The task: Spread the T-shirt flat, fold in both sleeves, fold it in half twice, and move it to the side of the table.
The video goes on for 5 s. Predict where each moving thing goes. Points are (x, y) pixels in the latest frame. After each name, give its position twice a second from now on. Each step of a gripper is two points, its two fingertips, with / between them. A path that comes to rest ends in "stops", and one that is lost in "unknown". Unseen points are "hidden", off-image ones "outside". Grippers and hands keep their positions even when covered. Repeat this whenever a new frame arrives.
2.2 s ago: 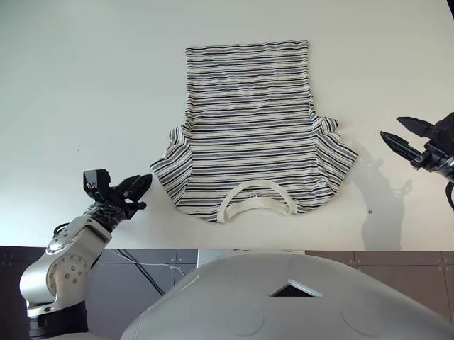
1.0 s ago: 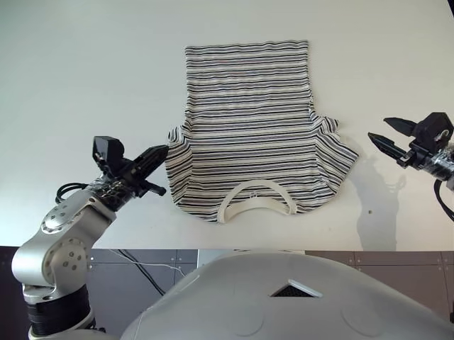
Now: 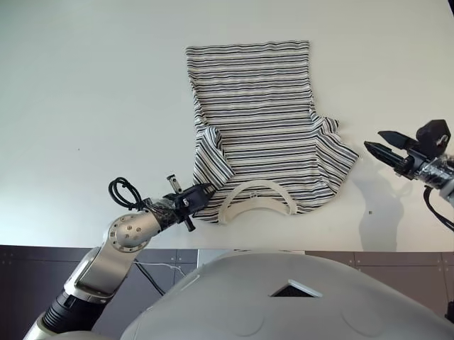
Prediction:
left gripper: (211, 183)/(216, 189) (210, 183)/(215, 189) (205, 164)/(210, 171) (202, 147)/(208, 154) (213, 153)/(219, 160) (213, 154)/(218, 161) (188, 191)/(192, 200) (190, 199)/(191, 216) (197, 200)/(195, 214) (201, 202)/(197, 210) (201, 203)/(198, 208)
right gripper: (364, 142)/(377, 132) (352, 155)/(354, 148) (349, 152)/(348, 146) (341, 148)/(342, 144) (306, 157)/(311, 153) (306, 147)/(310, 141) (336, 183)/(341, 176) (341, 186)/(347, 178) (340, 183)/(346, 174) (335, 190)/(339, 177) (326, 200)/(327, 183)

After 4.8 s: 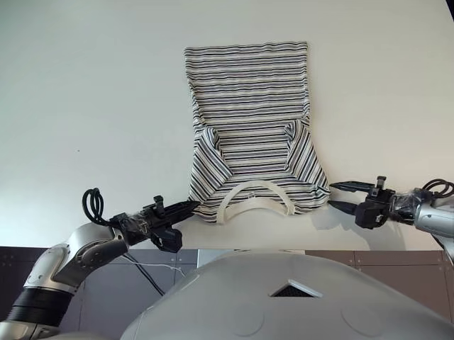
striped T-shirt: (253, 132) (253, 132) (253, 133) (263, 150) (267, 143) (262, 114) (261, 112) (274, 121) (287, 138) (270, 149) (267, 148)
left gripper: (201, 203)/(198, 208) (201, 203)/(198, 208) (201, 204)/(199, 208) (201, 202)/(198, 207) (202, 152)/(200, 158) (203, 73)/(204, 78) (200, 39)/(208, 52) (206, 65)/(213, 81) (216, 105)/(219, 121) (225, 76)/(229, 93) (246, 174)/(247, 188)
right gripper: (327, 202)/(329, 185) (325, 197)/(323, 179) (324, 191)/(320, 186) (350, 194)/(346, 187) (349, 156)/(347, 149) (321, 90)/(323, 86) (310, 65)/(318, 58) (319, 93)/(323, 83) (325, 152)/(322, 138) (289, 168)/(288, 153) (328, 121)/(334, 105)

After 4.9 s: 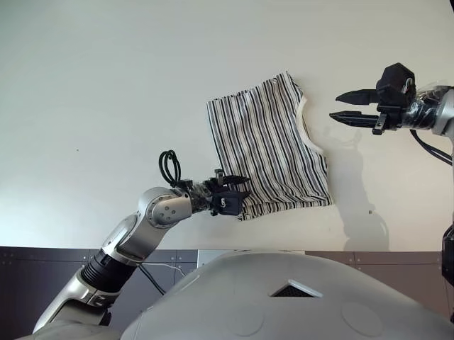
striped T-shirt: (270, 149) (259, 144) (257, 143) (257, 143) (257, 143) (256, 144) (256, 144) (256, 144) (257, 143) (258, 141) (255, 138)
left gripper: (250, 178)/(251, 192) (229, 158)/(230, 173) (224, 163)/(224, 177) (223, 174)/(222, 186) (221, 186)/(219, 195) (220, 189)/(218, 195) (221, 191)/(219, 196) (219, 183)/(218, 188) (216, 159)/(217, 164) (213, 135)/(215, 140) (207, 120)/(214, 129)
right gripper: (329, 115)/(336, 98) (324, 147)/(329, 130) (321, 164)/(324, 147) (317, 177)/(320, 161) (314, 190)/(315, 174) (302, 209)/(301, 195) (299, 202)/(297, 190) (296, 185)/(295, 179) (290, 151)/(290, 145) (284, 116)/(285, 110) (279, 115)/(283, 97)

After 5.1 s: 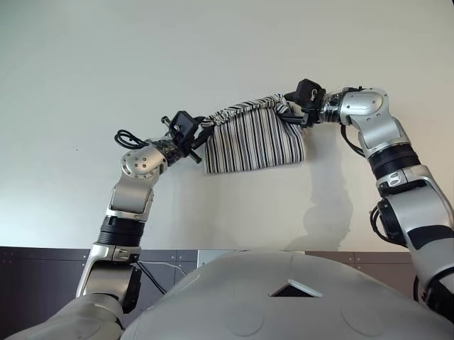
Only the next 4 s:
striped T-shirt: (254, 137) (250, 130) (251, 130) (256, 115) (307, 79) (418, 90) (449, 110) (450, 111) (447, 106)
left gripper: (206, 117)/(214, 127) (177, 86)/(199, 98) (176, 72)/(199, 91) (186, 69)/(208, 89) (183, 67)/(206, 87) (182, 74)/(204, 94) (182, 78)/(204, 97) (180, 75)/(204, 88) (177, 71)/(205, 76)
right gripper: (278, 116)/(283, 96) (279, 108)/(292, 79) (247, 120)/(257, 89) (264, 130)/(272, 104) (309, 96)/(331, 75) (405, 116)/(421, 101) (443, 137)/(451, 123) (405, 111)/(423, 103) (352, 73)/(384, 71)

